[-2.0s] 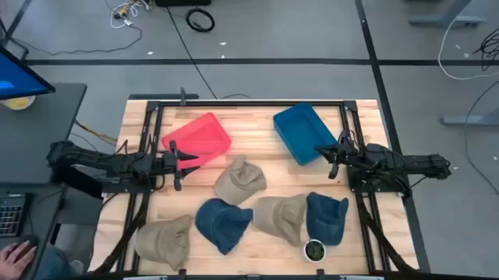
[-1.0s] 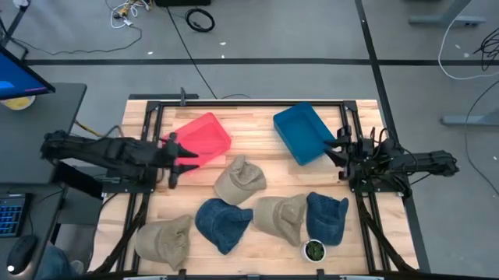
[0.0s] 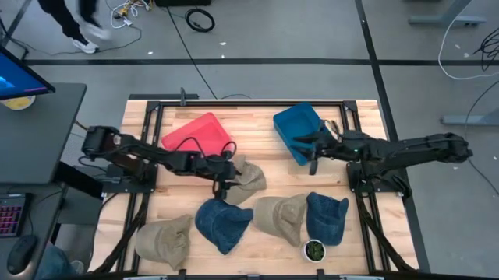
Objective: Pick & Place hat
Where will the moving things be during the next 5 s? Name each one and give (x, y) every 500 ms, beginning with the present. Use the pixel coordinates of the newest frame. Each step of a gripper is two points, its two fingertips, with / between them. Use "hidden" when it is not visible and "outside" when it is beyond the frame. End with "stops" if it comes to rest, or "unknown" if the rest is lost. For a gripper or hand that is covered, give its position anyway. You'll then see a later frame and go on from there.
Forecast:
beige cap: (240, 180) (240, 181) (238, 181) (224, 167) (209, 153) (198, 143) (199, 144) stops
robot's left gripper: (242, 176)/(241, 184) (240, 178)/(239, 185) (237, 179)/(237, 179) (210, 152)/(210, 152) (192, 148)/(192, 148) (197, 150)/(197, 150) (202, 155)/(202, 156) (205, 145)/(204, 151) (199, 161)/(198, 168) (179, 198)/(181, 204) (171, 223)/(174, 230)
robot's right gripper: (289, 146)/(291, 139) (281, 153)/(283, 146) (281, 153)/(283, 147) (282, 154)/(283, 147) (282, 154)/(283, 147) (282, 154)/(283, 148) stops

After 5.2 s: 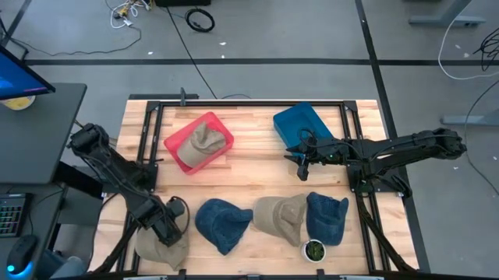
beige cap: (164, 242) (173, 234) (176, 214) (196, 160) (196, 138) (195, 141) (195, 146) stops
robot's left gripper: (167, 222)/(171, 231) (181, 223)/(181, 223) (177, 202)/(177, 202) (189, 153)/(189, 153) (186, 129)/(186, 129) (186, 136)/(186, 136) (183, 142)/(185, 143) (187, 132)/(194, 137) (213, 136)/(218, 145) (225, 148)/(229, 157) (225, 149)/(229, 158)
robot's right gripper: (284, 156)/(286, 150) (284, 156)/(286, 150) (284, 156)/(286, 150) (284, 156)/(286, 150) (284, 156)/(286, 150) (284, 156)/(286, 150) (284, 156)/(286, 150) (281, 158)/(282, 151) (288, 191)/(287, 184) (295, 207)/(294, 201) (293, 206)/(293, 205)

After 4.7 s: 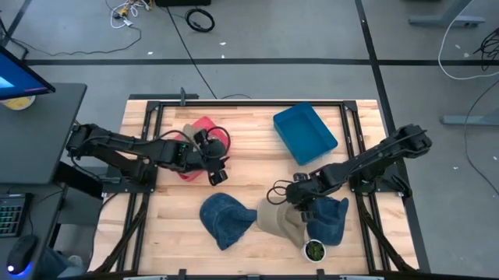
beige cap: (284, 219) (276, 213) (268, 194) (268, 179) (268, 178) (253, 175) (218, 147) (200, 146) (197, 146) stops
robot's left gripper: (225, 148)/(229, 157) (230, 159)/(233, 168) (256, 180)/(257, 190) (259, 168)/(262, 177) (260, 170)/(261, 171) (248, 167)/(248, 167) (211, 140)/(211, 141) (192, 141)/(192, 141) (188, 138)/(188, 138) (185, 141)/(186, 142) (187, 130)/(193, 135)
robot's right gripper: (295, 209)/(294, 203) (291, 206)/(291, 206) (269, 187)/(269, 187) (262, 174)/(262, 174) (260, 173)/(260, 173) (269, 175)/(269, 168) stops

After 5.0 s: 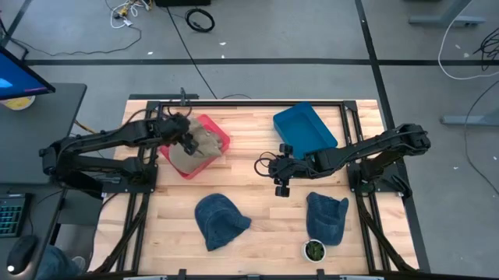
robot's left gripper: (187, 130)/(193, 135) (189, 141)/(193, 144) (189, 150)/(189, 150) (192, 148)/(193, 148) (206, 141)/(209, 145) (204, 142)/(205, 143) (208, 148)/(208, 148) (209, 144)/(212, 148) (214, 144)/(218, 150) stops
robot's right gripper: (267, 175)/(268, 167) (267, 175)/(268, 166) (266, 175)/(267, 166) (266, 175)/(267, 166) (266, 175)/(267, 166) (266, 175)/(266, 166) (267, 176)/(268, 167) (284, 187)/(285, 178) (316, 211)/(320, 204) (315, 218)/(318, 211) (315, 213)/(315, 212)

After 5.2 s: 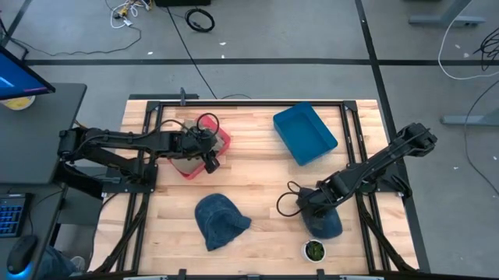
blue denim cap: (221, 222) (221, 222) (221, 222) (221, 222) (221, 222) (221, 222) (221, 222) (221, 222) (223, 217) (226, 211) (234, 193)
blue denim cap: (321, 213) (305, 153) (306, 116) (304, 132) (307, 137) stops
robot's left gripper: (215, 146)/(218, 152) (215, 146)/(218, 152) (215, 146)/(218, 152) (215, 146)/(218, 152) (215, 146)/(218, 152) (219, 151)/(222, 157) (223, 199)/(222, 206) (223, 207)/(223, 214) (226, 208)/(225, 217) (230, 205)/(230, 206) (236, 172)/(237, 172)
robot's right gripper: (312, 215)/(312, 214) (303, 162)/(303, 162) (298, 125)/(298, 125) (295, 136)/(295, 136) (297, 138)/(297, 134) (293, 142)/(294, 132) (273, 171)/(273, 161) (272, 174)/(272, 164) (272, 174)/(272, 164) (271, 174)/(271, 164) (263, 183)/(264, 173)

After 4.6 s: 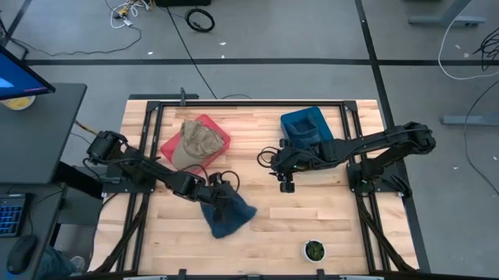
blue denim cap: (226, 210) (236, 189) (246, 167) (252, 157) (254, 155) (255, 152) (269, 145) (298, 135) (315, 135) (308, 135) (309, 131)
robot's left gripper: (232, 201)/(232, 202) (238, 166)/(238, 167) (246, 150)/(246, 151) (247, 144)/(247, 145) (249, 144)/(249, 144) (249, 144)/(249, 144) (249, 142)/(253, 145) (248, 142)/(253, 146) (248, 141)/(252, 146) (247, 141)/(252, 146) (245, 137)/(249, 141)
robot's right gripper: (270, 174)/(270, 164) (260, 185)/(260, 174) (252, 174)/(253, 164) (251, 169)/(253, 159) (250, 170)/(251, 161) (253, 164)/(253, 164) (267, 160)/(267, 160) (307, 142)/(307, 142) (322, 139)/(322, 139) (312, 138)/(312, 138) (315, 133)/(315, 132)

